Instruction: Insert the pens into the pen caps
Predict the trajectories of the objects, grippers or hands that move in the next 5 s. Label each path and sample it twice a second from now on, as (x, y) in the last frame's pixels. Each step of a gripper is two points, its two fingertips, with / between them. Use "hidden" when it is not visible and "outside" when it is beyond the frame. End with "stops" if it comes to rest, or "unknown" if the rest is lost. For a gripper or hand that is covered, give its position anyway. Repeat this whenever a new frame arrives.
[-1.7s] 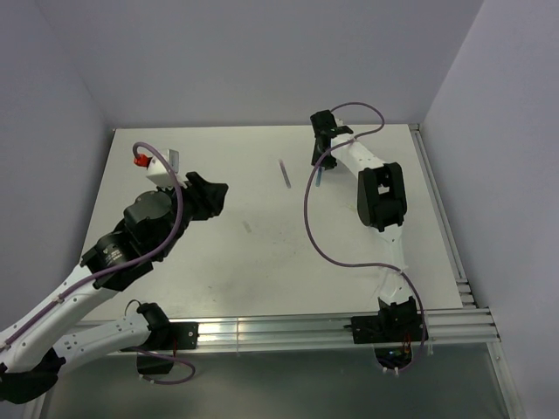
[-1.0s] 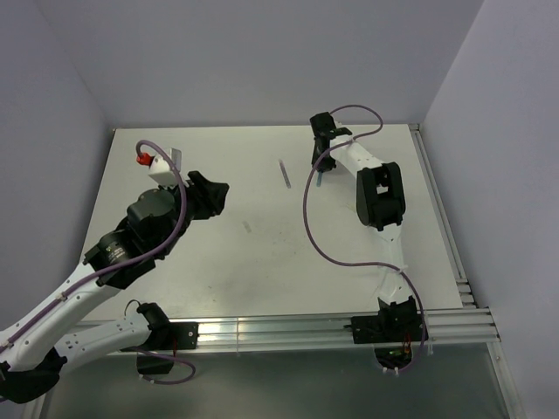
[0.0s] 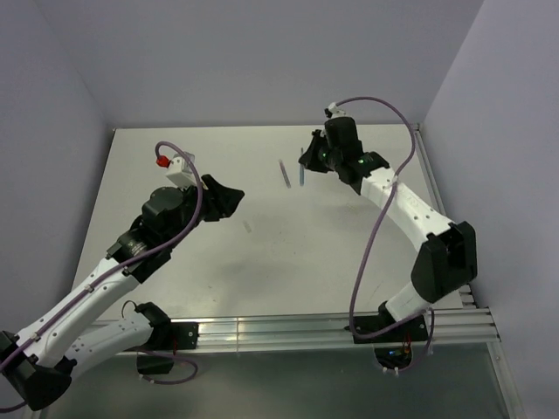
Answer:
blue pen: (301, 167) (265, 186) (248, 190) (240, 190) (236, 191) (227, 188) (201, 182) (178, 187) stops
robot's left gripper: (228, 194)/(242, 192) (234, 196)/(245, 195) (238, 197)/(247, 198) (242, 197)/(250, 198) (245, 198)/(248, 199) (243, 200)/(244, 200) (208, 189)/(209, 189) (184, 198)/(186, 197) (181, 201)/(183, 201) stops
robot's right gripper: (302, 161)/(302, 161) (259, 182)/(259, 182) (247, 178)/(247, 178) (239, 180)/(239, 180) (236, 181)/(236, 181) (235, 182)/(235, 182) (252, 190)/(259, 190) (255, 203)/(260, 202) (250, 215)/(257, 212) (245, 221)/(253, 217) (244, 222)/(252, 218)

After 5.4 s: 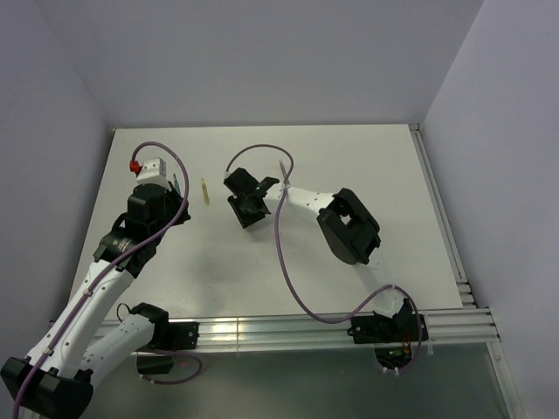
blue pen: (178, 189) (178, 189) hidden (222, 192) (243, 191) (250, 187) stops
clear pen cap: (247, 226) (247, 226) hidden (264, 158) (266, 148) (263, 147) (255, 154) stops
robot's left gripper: (183, 202)/(185, 202) (183, 202)/(185, 202) (197, 202)/(199, 202) (230, 203)/(232, 204) (249, 200)/(250, 201) (256, 197)/(257, 197) stops
robot's right gripper: (245, 225)/(251, 222) (247, 225)/(250, 223) (253, 223)/(253, 223) (265, 152)/(265, 152) (269, 143)/(269, 143) (263, 143)/(263, 143) (255, 151)/(255, 151) stops

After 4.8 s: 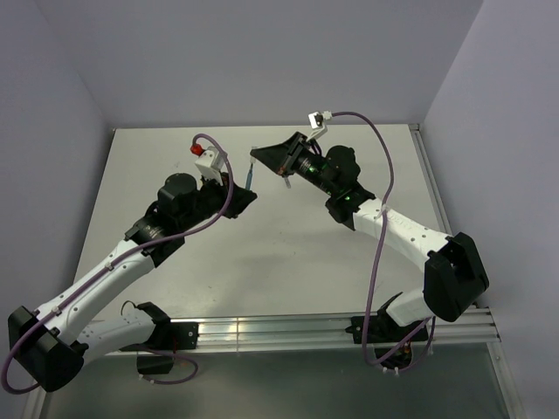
blue pen: (248, 184) (246, 183) (242, 183) (238, 182) (234, 183) (232, 187) (232, 193) (232, 199) (232, 204) (231, 208) (231, 209)
clear pen cap: (252, 155) (249, 155) (243, 159) (240, 160) (235, 163) (233, 167) (234, 174) (235, 181) (235, 185) (235, 189) (234, 190)
robot's left gripper: (253, 194)/(255, 194) (252, 193)/(253, 193) (247, 191)/(249, 192) (243, 190)/(245, 191) (240, 192)/(241, 192) (240, 197)/(241, 197) (239, 203)/(241, 204) (238, 208)/(240, 209) (238, 212)/(239, 213) stops
robot's right gripper: (253, 150)/(253, 150) (249, 151)/(249, 151) (244, 154)/(244, 154) (240, 157)/(240, 157) (235, 158)/(235, 158) (234, 164)/(234, 164) (234, 171)/(234, 171) (234, 178)/(234, 178) (234, 184)/(234, 184) (234, 188)/(234, 188) (233, 189)/(234, 189)

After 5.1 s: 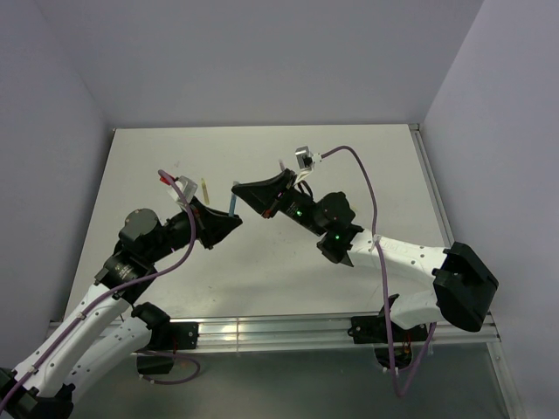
blue pen: (231, 209) (231, 209) (231, 213) (231, 213) (229, 214) (230, 214) (239, 205) (248, 196) (252, 194) stops
clear pen cap: (234, 190) (234, 191) (235, 195) (233, 196) (230, 198) (232, 197) (240, 187) (249, 177) (253, 176) stops
robot's left gripper: (238, 216)/(239, 217) (238, 217)/(239, 218) (237, 221)/(239, 221) (236, 220)/(237, 221) (235, 222)/(236, 223) (236, 223)/(237, 224) (245, 213)/(246, 214) (256, 201)/(257, 202) stops
robot's right gripper: (233, 189)/(233, 189) (233, 191)/(233, 191) (234, 195)/(234, 195) (232, 195)/(232, 195) (229, 198)/(229, 198) (226, 200)/(227, 200) (237, 188)/(237, 188) (248, 176)/(248, 176) (251, 177)/(251, 177) stops

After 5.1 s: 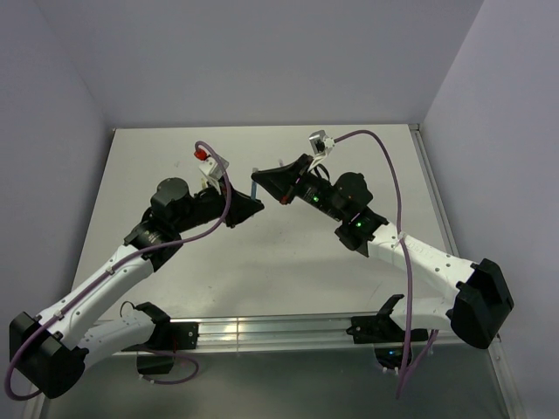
blue pen: (253, 195) (253, 194) (252, 186) (264, 199) (282, 169) (298, 175) (298, 168) (300, 173) stops
clear pen cap: (254, 176) (254, 176) (254, 167) (264, 180) (281, 153) (296, 161) (296, 155) (298, 162) stops
robot's left gripper: (260, 200)/(261, 201) (260, 199)/(261, 200) (260, 192)/(261, 193) (239, 162)/(246, 166) (224, 159)/(233, 161) (217, 173)/(227, 175) (215, 176)/(226, 178) (216, 176)/(226, 176) (208, 177)/(218, 174) (199, 166)/(207, 163) (192, 178)/(200, 176)
robot's right gripper: (253, 179)/(253, 178) (253, 178)/(253, 178) (253, 167)/(254, 167) (263, 176)/(263, 176) (280, 150)/(281, 150) (297, 163)/(298, 163) (297, 155)/(297, 155) (297, 160)/(299, 160) (295, 162)/(303, 161) (301, 155)/(309, 155) (305, 159)/(313, 159)

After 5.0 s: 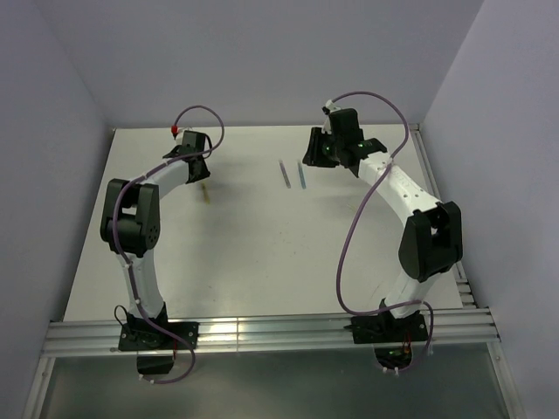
yellow pen: (205, 191) (205, 191) (205, 191) (204, 190) (204, 189) (215, 179) (233, 174) (243, 177) (247, 180) (252, 188) (259, 191)
robot's left gripper: (193, 178)/(201, 176) (196, 182)/(204, 179) (200, 186)/(206, 184) (201, 189)/(203, 188) (203, 188)/(203, 188) (215, 175)/(215, 175) (234, 168)/(234, 168) (244, 171)/(244, 171) (248, 173)/(248, 173) (253, 182)/(253, 182) (260, 185)/(260, 185)
robot's right gripper: (305, 160)/(313, 161) (304, 162)/(313, 163) (305, 163)/(314, 164) (327, 174)/(335, 176) (345, 180)/(354, 184) (306, 178)/(313, 180) (263, 189)/(270, 189) (256, 187)/(264, 186) (255, 182)/(263, 181) (255, 170)/(262, 169) (255, 169)/(261, 168)

